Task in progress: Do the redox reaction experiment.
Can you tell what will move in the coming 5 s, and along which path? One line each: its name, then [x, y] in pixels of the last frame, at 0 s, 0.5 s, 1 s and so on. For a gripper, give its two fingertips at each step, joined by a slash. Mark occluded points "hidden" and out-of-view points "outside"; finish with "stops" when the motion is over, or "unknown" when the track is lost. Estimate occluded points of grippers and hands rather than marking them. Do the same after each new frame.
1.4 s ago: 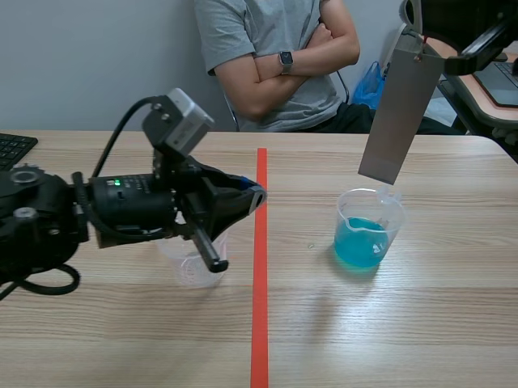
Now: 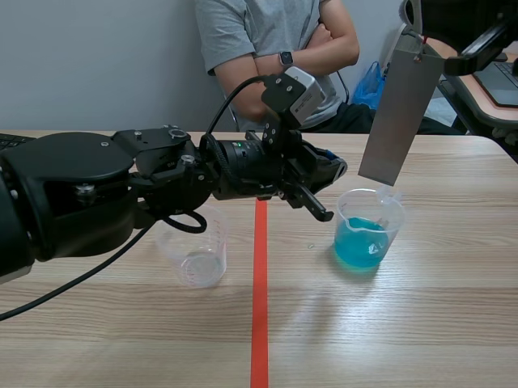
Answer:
metal strip with red tag: [401, 112] [401, 112] [401, 112] [401, 112] [401, 112] [402, 113] [373, 107] [293, 100] [198, 115] [165, 139] [170, 157]
robot's left gripper: [339, 162]/[339, 162] [338, 162]/[338, 162] [302, 156]/[302, 156] [148, 184]/[148, 184] [21, 304]/[21, 304] outside outside stops
robot's right gripper: [410, 9]/[411, 8] [410, 9]/[411, 8] [410, 9]/[411, 8] [410, 9]/[411, 8] [410, 9]/[411, 8] [410, 11]/[411, 10] [380, 12]/[382, 11] outside outside [101, 53]/[103, 51] [124, 88]/[125, 86]

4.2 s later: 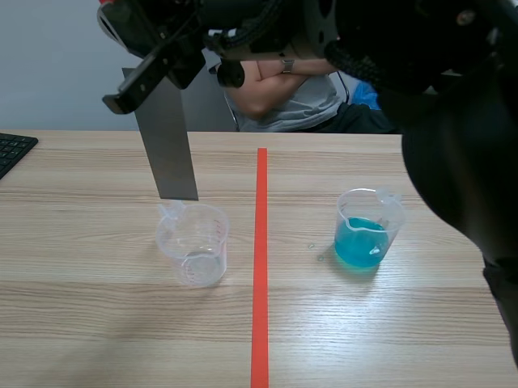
metal strip with red tag: [161, 128] [167, 146] [173, 164] [185, 184] [199, 205] [194, 207] [179, 256] stops
robot's left gripper: outside outside outside outside outside outside outside outside outside/[14, 367] outside/[17, 334] outside/[57, 281]
robot's right gripper: [111, 22]/[113, 20] [104, 61]/[106, 59] [135, 98]/[136, 96] [168, 142]/[169, 141] [180, 151]/[181, 150] [143, 177]/[168, 141] [79, 175]/[135, 116] [120, 153]/[181, 114] [250, 165]/[311, 124] [340, 197]/[409, 144] [367, 252]/[438, 191]

